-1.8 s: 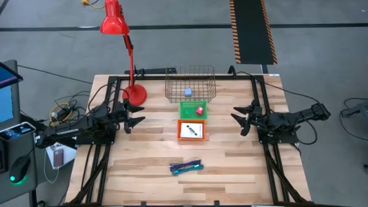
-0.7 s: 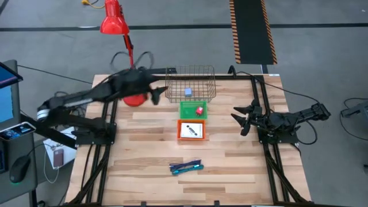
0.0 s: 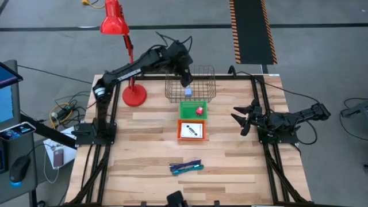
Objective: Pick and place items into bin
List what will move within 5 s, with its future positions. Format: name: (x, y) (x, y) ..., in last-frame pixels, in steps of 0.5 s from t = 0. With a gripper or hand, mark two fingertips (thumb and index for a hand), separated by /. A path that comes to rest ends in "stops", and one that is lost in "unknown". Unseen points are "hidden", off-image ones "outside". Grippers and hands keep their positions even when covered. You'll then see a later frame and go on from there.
human hand: outside (172, 201)/(171, 196) (175, 198)/(175, 194) (177, 197)/(175, 193) (179, 194)/(177, 190) (180, 191)/(177, 187) (183, 194)/(180, 190) (183, 195)/(181, 191) (179, 191)/(178, 188) stops
robot's left gripper: (188, 68)/(192, 76) (188, 74)/(191, 82) (188, 81)/(190, 88) (188, 84)/(189, 92) (189, 84)/(188, 92) (186, 82)/(184, 90) (190, 85)/(188, 93) (191, 85)/(190, 93) (189, 80)/(188, 88) (191, 80)/(190, 88) (192, 80)/(192, 88)

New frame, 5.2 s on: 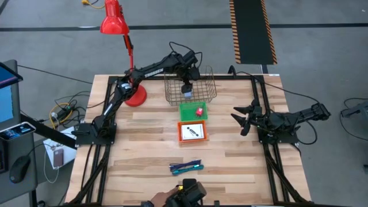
light blue block: (188, 94) (187, 94) (187, 94) (191, 94) (194, 94) (195, 94) stops
human hand: (178, 189)/(177, 186) (178, 191)/(177, 188) (181, 195)/(179, 192) (181, 195)/(178, 191) (182, 194)/(179, 190) (187, 194)/(184, 188) (189, 197)/(186, 192) (190, 198)/(188, 193) stops
robot's left gripper: (192, 80)/(192, 88) (190, 83)/(190, 91) (190, 87)/(189, 95) (187, 90)/(186, 97) (187, 90)/(186, 97) (190, 85)/(188, 93) (194, 86)/(193, 94) (197, 88)/(194, 96) (198, 89)/(195, 97) stops

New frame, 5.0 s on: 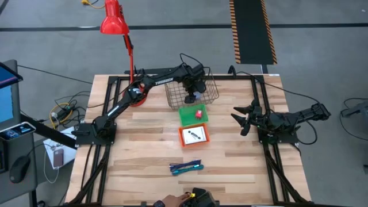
light blue block: (197, 95) (198, 94) (197, 92) (198, 88) (198, 89) (198, 100) (193, 114) (187, 120) (187, 118) hidden hidden
robot's left gripper: (197, 92)/(195, 100) (197, 92)/(196, 99) (196, 92)/(195, 98) (194, 87)/(193, 93) (195, 80)/(195, 86) (198, 103)/(196, 109) (198, 106)/(197, 113) (197, 104)/(196, 112) (175, 94)/(176, 102) (179, 112)/(179, 120) (193, 128)/(192, 137)

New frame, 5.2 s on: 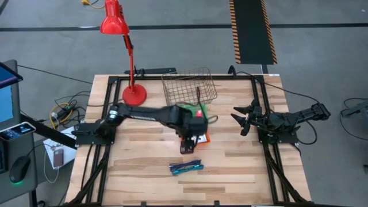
dark blue cable bundle: (185, 165) (185, 165) (185, 165) (185, 165) (185, 165) (188, 172) (189, 151) (191, 112) (193, 97) stops
teal cable bundle: (188, 170) (188, 170) (188, 170) (188, 170) (188, 170) (189, 176) stops
robot's left gripper: (191, 134)/(191, 143) (185, 149)/(185, 158) (185, 155)/(187, 163) (184, 158)/(187, 166) (184, 159)/(186, 167) (188, 172)/(188, 172) (188, 152)/(188, 152) (191, 106)/(191, 106) (194, 82)/(195, 84) (193, 92)/(195, 96) (199, 137)/(200, 142)

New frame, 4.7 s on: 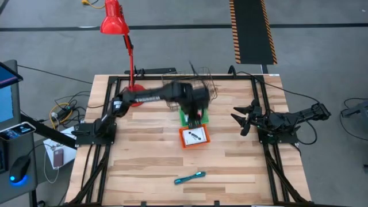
teal cable bundle: (190, 178) (190, 178) (190, 178) (190, 178) (190, 179) (190, 179) (190, 148) (190, 116) (190, 84) (191, 94) (193, 104)
robot's left gripper: (196, 114)/(197, 119) (194, 145)/(195, 150) (192, 164)/(193, 169) (193, 172)/(194, 177) (192, 177)/(193, 182) (194, 179)/(194, 180) (201, 175)/(201, 175) (194, 117)/(194, 117) (189, 82)/(189, 82) (190, 81)/(191, 85) (178, 77)/(180, 82)

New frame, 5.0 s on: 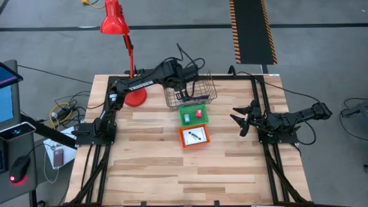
robot's left gripper: (178, 77)/(180, 82) (177, 82)/(179, 87) (167, 111)/(168, 116) (158, 122)/(159, 126) (157, 121)/(158, 126) (147, 124)/(147, 129) (146, 123)/(146, 128) (143, 118)/(143, 122) stops
robot's right gripper: (231, 114)/(233, 109) (231, 114)/(233, 109) (231, 114)/(233, 109) (231, 114)/(233, 109) (231, 114)/(233, 109) (231, 114)/(233, 108) (233, 107)/(236, 102) stops

